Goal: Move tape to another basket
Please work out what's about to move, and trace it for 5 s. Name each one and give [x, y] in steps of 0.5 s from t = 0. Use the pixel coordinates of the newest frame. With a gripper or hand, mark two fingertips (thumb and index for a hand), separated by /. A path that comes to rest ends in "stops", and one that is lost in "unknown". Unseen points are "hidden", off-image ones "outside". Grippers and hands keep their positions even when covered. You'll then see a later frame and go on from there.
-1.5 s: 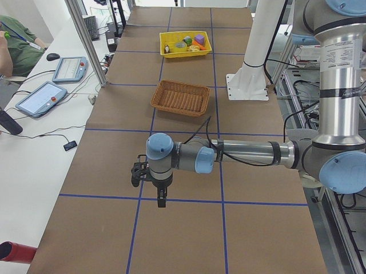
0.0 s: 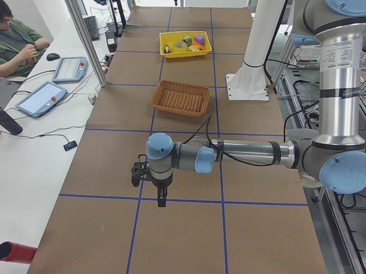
human hand (person's right) on the left: [34, 47]/[38, 52] [34, 50]/[38, 55] [33, 54]/[37, 58] [33, 54]/[37, 58] [34, 50]/[39, 53] [35, 46]/[41, 49] stops
human hand (person's left, with watch) on the right: [30, 56]/[30, 63] [23, 50]/[23, 56] [16, 44]/[15, 49] [14, 43]/[12, 48] [18, 47]/[14, 50] [21, 51]/[16, 53] [23, 53]/[20, 57] [25, 55]/[25, 61] [25, 54]/[23, 60] [23, 53]/[18, 55] [22, 52]/[17, 54]
robot's left gripper: [163, 204]/[164, 184] [164, 206]/[165, 185] [163, 205]/[164, 185] [159, 204]/[160, 184] [154, 200]/[156, 180] [154, 199]/[156, 180] [153, 200]/[156, 180] stops
robot's right gripper: [176, 6]/[176, 2] [176, 6]/[175, 1] [173, 4]/outside [168, 9]/[165, 5] [165, 23]/[161, 19] [170, 34]/[164, 30] [175, 41]/[168, 38] [178, 44]/[171, 41] [180, 46]/[173, 43] [178, 47]/[175, 45] [177, 44]/[175, 44]

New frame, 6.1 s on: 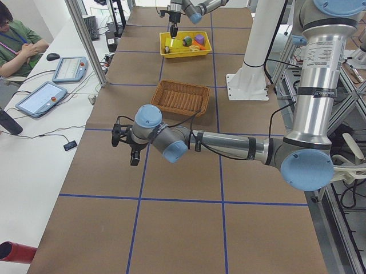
yellow tape roll: [173, 43] [177, 43] [181, 42] [187, 39] [192, 36] [193, 34] stops
human hand (person's left, with watch) on the right: [22, 52]/[17, 54] [22, 52]/[17, 54] [22, 52]/[17, 54] [22, 52]/[17, 54] [22, 52]/[17, 54] [22, 52]/[17, 54] [22, 52]/[17, 54] [22, 52]/[16, 54] [22, 52]/[16, 54] [20, 50]/[14, 52] [19, 40]/[14, 39]
robot's left gripper: [132, 163]/[134, 145] [135, 115]/[131, 98] [148, 84]/[140, 69] [160, 68]/[150, 54] [168, 57]/[160, 41] [169, 53]/[162, 37] [174, 51]/[168, 36] [178, 45]/[169, 32] [184, 41]/[175, 29] [190, 39]/[181, 27] [193, 37]/[184, 25]
robot's right gripper: [173, 43]/[172, 43] [177, 48]/[177, 49] [182, 47]/[182, 49] [187, 46]/[187, 48] [192, 41]/[192, 44] stops

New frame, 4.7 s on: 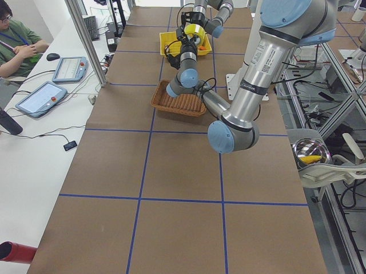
yellow tape roll: [194, 35] [195, 35] [195, 35] [196, 35] [196, 35] [197, 36] [198, 39] [192, 46] [184, 57] [175, 67] [176, 76]
human hand (person's right) on the left: [33, 47]/[38, 51] [29, 43]/[34, 47] [26, 41]/[31, 45] [25, 42]/[30, 46] [29, 61]/[33, 62] [31, 69]/[35, 69] stops
human hand (person's left, with watch) on the right: [19, 49]/[14, 51] [18, 35]/[15, 33] [20, 22]/[18, 17] [27, 9]/[25, 5] [27, 8]/[26, 4] [26, 8]/[25, 3] [24, 8]/[23, 3] [23, 8]/[21, 3] [22, 8]/[20, 3] [20, 8]/[18, 3] [19, 9]/[17, 3]
robot's left gripper: [192, 38]/[182, 26] [194, 36]/[184, 25] [194, 35]/[185, 25] [192, 33]/[187, 27] [192, 34]/[187, 28] [191, 33]/[188, 30] [192, 34]/[190, 31] [191, 42]/[189, 39] [182, 54]/[181, 50] [175, 62]/[174, 58] [177, 69]/[177, 66]
robot's right gripper: [194, 42]/[194, 44] [194, 42]/[194, 44] [194, 42]/[194, 45] [195, 42]/[195, 45] [195, 42]/[195, 45] [197, 39]/[197, 46] [197, 35]/[197, 47] [185, 31]/[185, 41] [165, 28]/[164, 33] [155, 24]/[154, 23] [153, 18]/[151, 14]

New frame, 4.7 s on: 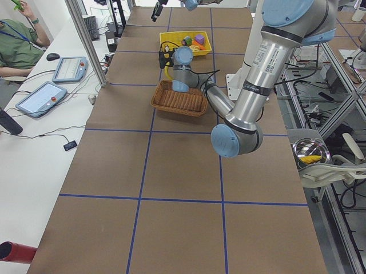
yellow tape roll: [172, 71] [178, 79] [185, 88] [187, 94] [187, 98] [186, 100] [186, 100] hidden hidden hidden [186, 100]
human hand (person's left, with watch) on the right: [20, 9]/[18, 3] [18, 9]/[16, 3] [17, 10]/[14, 4] [18, 10]/[15, 4] [21, 9]/[19, 3] [24, 9]/[21, 3] [25, 9]/[23, 3] stops
robot's left gripper: [174, 65]/[174, 61] [180, 72]/[180, 69] [186, 85]/[186, 82] [188, 89]/[188, 87] [187, 94]/[187, 91] [184, 93]/[186, 84] [165, 101]/[169, 90] [156, 133]/[160, 120] [153, 168]/[157, 150] [159, 186]/[163, 166] [164, 194]/[166, 174]
robot's right gripper: [153, 22]/[152, 20] [153, 16]/[150, 10] [162, 8]/outside [171, 6]/outside [173, 7]/outside [173, 7]/[170, 0] [170, 8]/[166, 1] [170, 9]/[168, 4] [177, 8]/[175, 3] [181, 8]/[179, 3] [182, 6]/[180, 1]

